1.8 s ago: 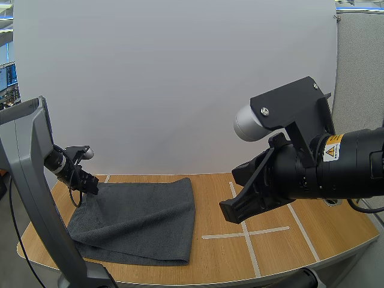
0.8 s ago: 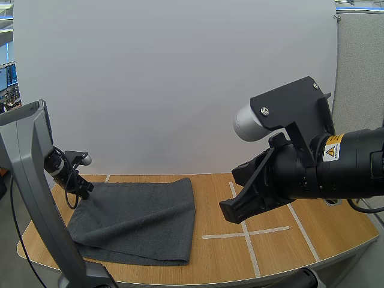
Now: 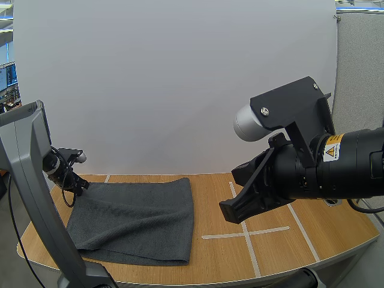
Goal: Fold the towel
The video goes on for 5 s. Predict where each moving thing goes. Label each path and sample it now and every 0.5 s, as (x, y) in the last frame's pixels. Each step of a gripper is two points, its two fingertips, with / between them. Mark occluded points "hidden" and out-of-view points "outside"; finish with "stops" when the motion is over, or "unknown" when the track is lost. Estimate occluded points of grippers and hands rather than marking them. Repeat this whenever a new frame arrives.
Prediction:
dark grey towel: (134, 221) (134, 221) (134, 221) (134, 221) (134, 221) (134, 221) (134, 221) (134, 221) (134, 221) (139, 220) (157, 220)
robot's left gripper: (79, 195)/(79, 195) (76, 193)/(93, 195) (67, 161)/(85, 165) (72, 150)/(91, 153) (74, 152)/(93, 155) (75, 153)/(94, 155) (75, 153)/(94, 155) (84, 154)/(85, 155) (83, 146)/(83, 146) (76, 146)/(76, 146) (76, 146)/(76, 146)
robot's right gripper: (237, 177)/(237, 177) (237, 177)/(237, 177) (239, 179)/(239, 179) (210, 210)/(210, 210) (191, 216)/(214, 208) (184, 198)/(205, 197) (186, 200)/(204, 203) (184, 208)/(201, 212) (175, 208)/(190, 213) (182, 213)/(183, 213) (209, 202)/(209, 202)

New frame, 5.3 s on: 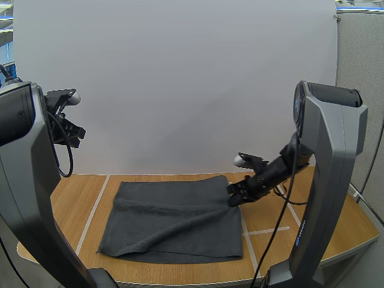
dark grey towel: (174, 220) (189, 218) (197, 217) stops
robot's left gripper: (76, 146)/(76, 146) (77, 145)/(77, 145) (78, 143)/(78, 143) (81, 144)/(83, 144) (118, 146)/(118, 146) (143, 168)/(143, 168) (159, 185)/(159, 185) (159, 191)/(159, 191) stops
robot's right gripper: (230, 205)/(231, 205) (252, 200)/(253, 200) (243, 198)/(260, 199) (243, 170)/(257, 169) (237, 181)/(237, 181) (223, 213)/(223, 213) (227, 227)/(227, 227) (225, 232)/(225, 232) (226, 232)/(226, 232) (220, 234)/(220, 234) (224, 247)/(224, 247)

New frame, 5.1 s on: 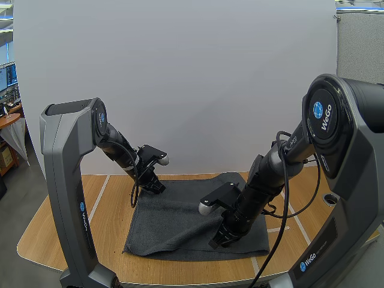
robot's left gripper: (159, 192)/(159, 192) (159, 191)/(159, 191) (158, 191)/(158, 191) (158, 191)/(158, 191) (158, 191)/(158, 191) (158, 191)/(158, 191) (158, 191)/(158, 191) (157, 190)/(157, 190) (155, 178)/(155, 178) (152, 169)/(152, 169) (149, 216)/(149, 216)
robot's right gripper: (225, 248)/(225, 248) (227, 256)/(227, 256) (235, 277)/(235, 277) (217, 255)/(217, 255) (199, 252)/(199, 252) (198, 256)/(198, 256) (205, 265)/(205, 265) (211, 270)/(211, 270) (200, 230)/(200, 230) (233, 193)/(233, 193) (223, 191)/(223, 191)

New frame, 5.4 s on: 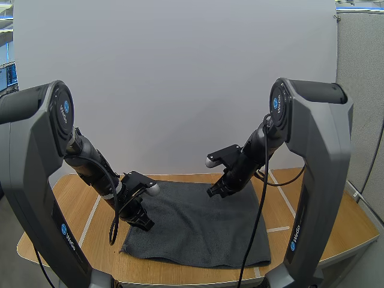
robot's left gripper: (147, 229)/(147, 229) (147, 229)/(147, 229) (142, 231)/(142, 231) (141, 210)/(141, 210) (141, 176)/(141, 176) (137, 153)/(137, 153) (134, 143)/(134, 143) (131, 135)/(131, 135) (128, 130)/(128, 130) stops
robot's right gripper: (221, 195)/(221, 195) (224, 198)/(224, 198) (225, 197)/(225, 197) (238, 166)/(238, 166) (261, 177)/(273, 175) (248, 173)/(264, 173) (244, 177)/(257, 180) (248, 178)/(260, 180) (245, 178)/(256, 182) (243, 180)/(250, 182) (246, 183)/(246, 183)

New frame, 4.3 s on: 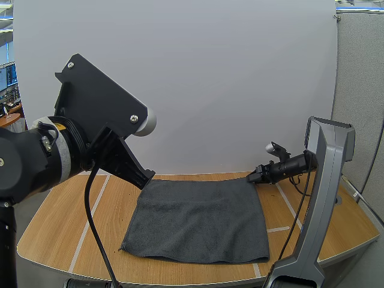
dark grey towel: (197, 221) (197, 221) (197, 221) (198, 219) (196, 218) (193, 218) (188, 219) (188, 219) (187, 220) (184, 221) (181, 221)
robot's left gripper: (128, 130)/(128, 130) (131, 130)/(131, 130) (130, 127)/(130, 127) (126, 122)/(126, 122) (120, 120)/(120, 120) (120, 120)/(120, 120) (124, 118)/(124, 118) (118, 167)/(118, 167) (113, 175)/(113, 175) (122, 172)/(122, 172) (108, 176)/(108, 176)
robot's right gripper: (245, 180)/(252, 182) (243, 181)/(249, 182) (246, 183)/(246, 183) (243, 175)/(243, 175) (223, 162)/(223, 162) (205, 162)/(205, 162) (202, 168)/(202, 168) (198, 171)/(199, 171) (190, 174)/(190, 174) (170, 179)/(170, 179) (167, 176)/(168, 176)

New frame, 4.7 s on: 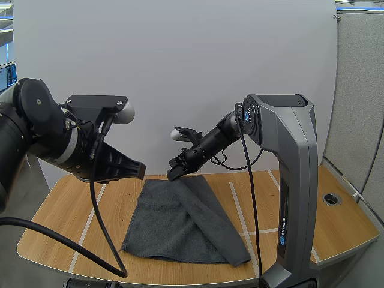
dark grey towel: (183, 221) (180, 221) (177, 221) (175, 221) stops
robot's left gripper: (119, 173)/(119, 173) (108, 176)/(108, 176) (107, 176)/(107, 176) (107, 176)/(107, 176) (107, 176)/(107, 176) (104, 177)/(104, 177) (101, 177)/(101, 177) (108, 176)/(108, 176) (139, 178)/(139, 178) (161, 197)/(161, 197) (162, 206)/(162, 206)
robot's right gripper: (169, 178)/(170, 178) (162, 177)/(162, 177) (156, 169)/(156, 169) (153, 181)/(153, 181) (147, 182)/(152, 181) (142, 176)/(158, 171) (167, 152)/(169, 151) (195, 147)/(195, 147) (226, 154)/(226, 154) (243, 175)/(243, 175) (248, 181)/(248, 181)

